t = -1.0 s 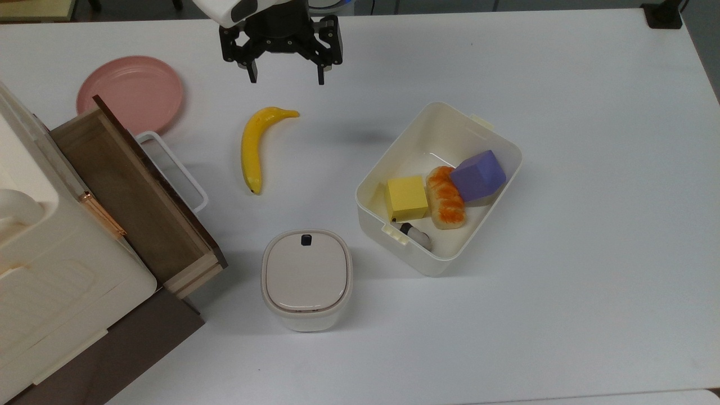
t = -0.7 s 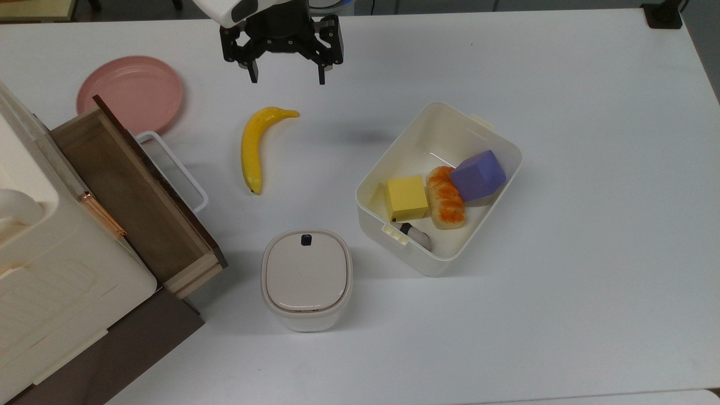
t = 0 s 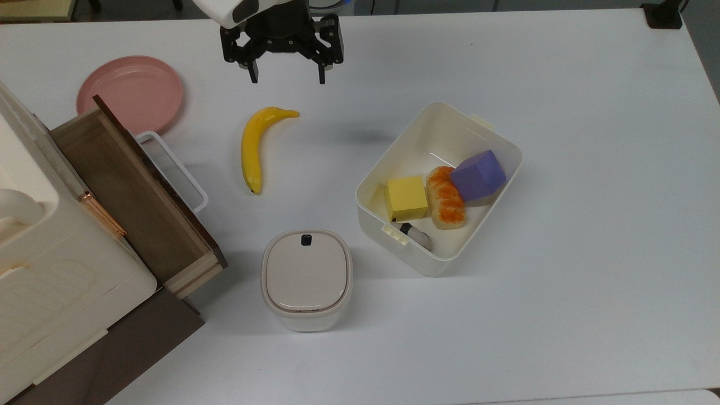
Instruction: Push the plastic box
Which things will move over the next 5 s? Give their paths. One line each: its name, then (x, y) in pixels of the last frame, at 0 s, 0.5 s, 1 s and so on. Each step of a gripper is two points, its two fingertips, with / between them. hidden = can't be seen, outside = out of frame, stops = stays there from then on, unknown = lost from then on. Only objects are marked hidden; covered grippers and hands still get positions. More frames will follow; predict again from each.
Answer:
white plastic box: (438, 188) (438, 188) (438, 188) (438, 188) (438, 188) (438, 188) (438, 188) (445, 191) (457, 199) stops
yellow cube: (406, 198) (406, 198) (406, 198) (406, 198) (406, 198) (406, 198) (406, 198) (411, 201) (424, 208) stops
bread roll: (446, 197) (446, 197) (446, 197) (446, 197) (446, 197) (446, 197) (446, 197) (451, 199) (464, 208) stops
purple cube: (478, 177) (478, 177) (478, 177) (478, 177) (478, 177) (478, 177) (478, 177) (483, 178) (497, 186) stops
small grey bottle with black cap: (416, 236) (416, 236) (416, 236) (416, 236) (416, 236) (416, 236) (416, 236) (423, 240) (434, 247) stops
gripper: (259, 79)/(320, 80) (259, 79)/(320, 80) (260, 79)/(321, 80) (262, 81)/(322, 73) (278, 100)/(326, 71) (326, 143)/(363, 109) (357, 159)/(387, 121) (377, 169)/(406, 133) (387, 182)/(416, 149) (373, 178)/(406, 146) (280, 106)/(336, 93)

